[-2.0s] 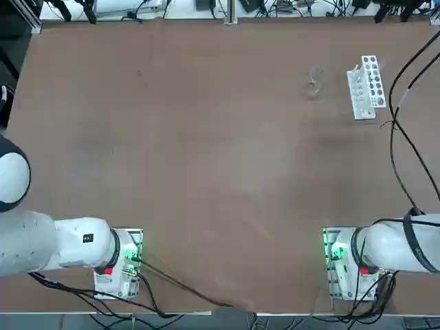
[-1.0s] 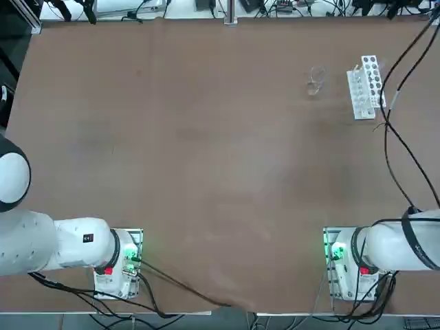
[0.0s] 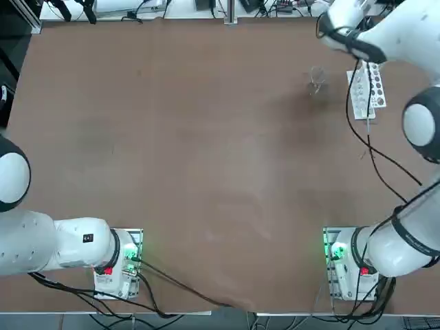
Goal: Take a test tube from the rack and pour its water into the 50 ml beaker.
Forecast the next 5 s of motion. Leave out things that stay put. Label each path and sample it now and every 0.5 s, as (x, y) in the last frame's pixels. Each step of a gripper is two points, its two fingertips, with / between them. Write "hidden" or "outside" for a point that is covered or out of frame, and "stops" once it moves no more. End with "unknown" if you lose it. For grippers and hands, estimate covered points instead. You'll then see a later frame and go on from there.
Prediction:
right gripper: (356, 38)/(378, 41) (360, 42)/(381, 47) (364, 49)/(385, 54) (367, 55)/(387, 61) (369, 58)/(388, 64) (371, 60)/(388, 66) (371, 61)/(388, 67) (371, 61)/(388, 67) (374, 63)/(385, 67) stops

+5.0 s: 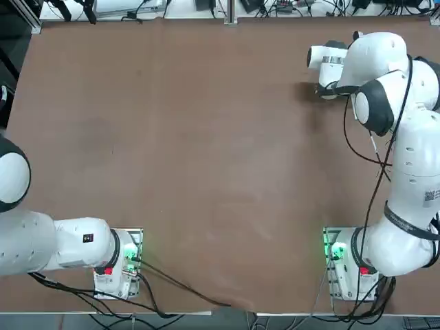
clear glass test tube: hidden hidden hidden hidden hidden hidden (338, 49) (328, 54) (317, 58) (307, 62) (302, 70)
right gripper: (377, 64)/(382, 67) (377, 63)/(382, 65) (379, 57)/(384, 60) (379, 46)/(384, 49) (377, 37)/(382, 40) (366, 34)/(370, 38) (347, 36)/(351, 40) (337, 43)/(339, 48) (326, 51)/(328, 55) (316, 58)/(317, 63) (312, 67)/(313, 71)

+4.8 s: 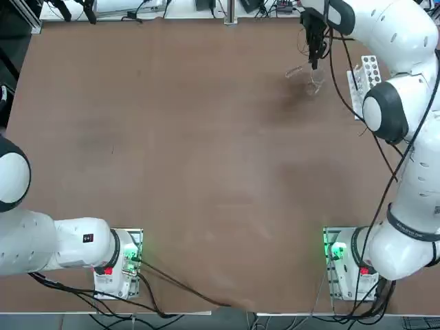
clear glass test tube: (303, 68) (300, 73) (301, 75) (301, 78) (303, 79) (304, 79) (305, 80) (307, 80) (308, 80) (311, 75) (320, 67)
right gripper: (313, 64)/(315, 69) (310, 69)/(311, 74) (310, 72)/(311, 78) (310, 75)/(311, 81) (312, 76)/(313, 83) (312, 77)/(314, 83) (313, 78)/(314, 84) (314, 78)/(315, 84) (316, 77)/(317, 83) (319, 71)/(321, 76) (331, 59)/(333, 64)

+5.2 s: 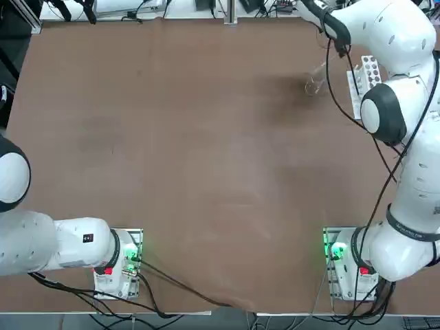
clear glass test tube: (327, 63) (342, 57) hidden hidden hidden hidden hidden hidden hidden hidden hidden
right gripper: (340, 53)/(342, 57) (352, 46)/(355, 50) (362, 46)/(365, 50) (372, 45)/(376, 49) (377, 47)/(382, 50) (382, 49)/(386, 52) (384, 51)/(388, 54) (384, 52)/(388, 55) stops

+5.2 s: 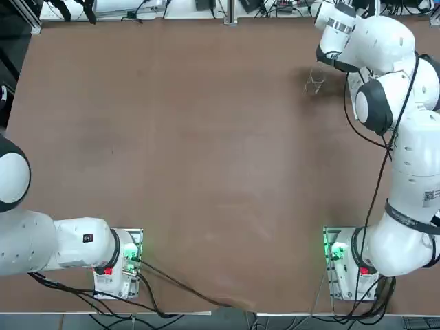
right gripper: (383, 55)/(387, 58) (381, 58)/(385, 62) (379, 62)/(383, 65) (378, 63)/(382, 66) (377, 64)/(382, 67) (373, 63)/(386, 69) (371, 61)/(388, 69) (369, 47)/(388, 55) (364, 33)/(385, 39) (361, 27)/(385, 30) (362, 25)/(388, 25)

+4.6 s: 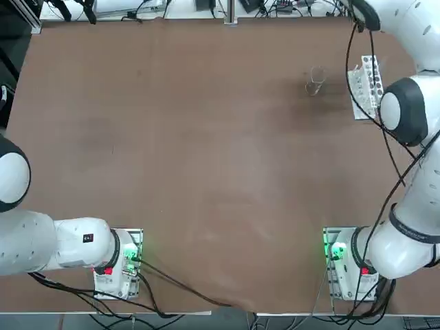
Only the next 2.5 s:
right gripper: (361, 26)/(385, 29) (363, 25)/(389, 24) (367, 16)/(394, 17) (367, 11)/(394, 16) (371, 21)/(398, 23) (375, 30)/(401, 31)

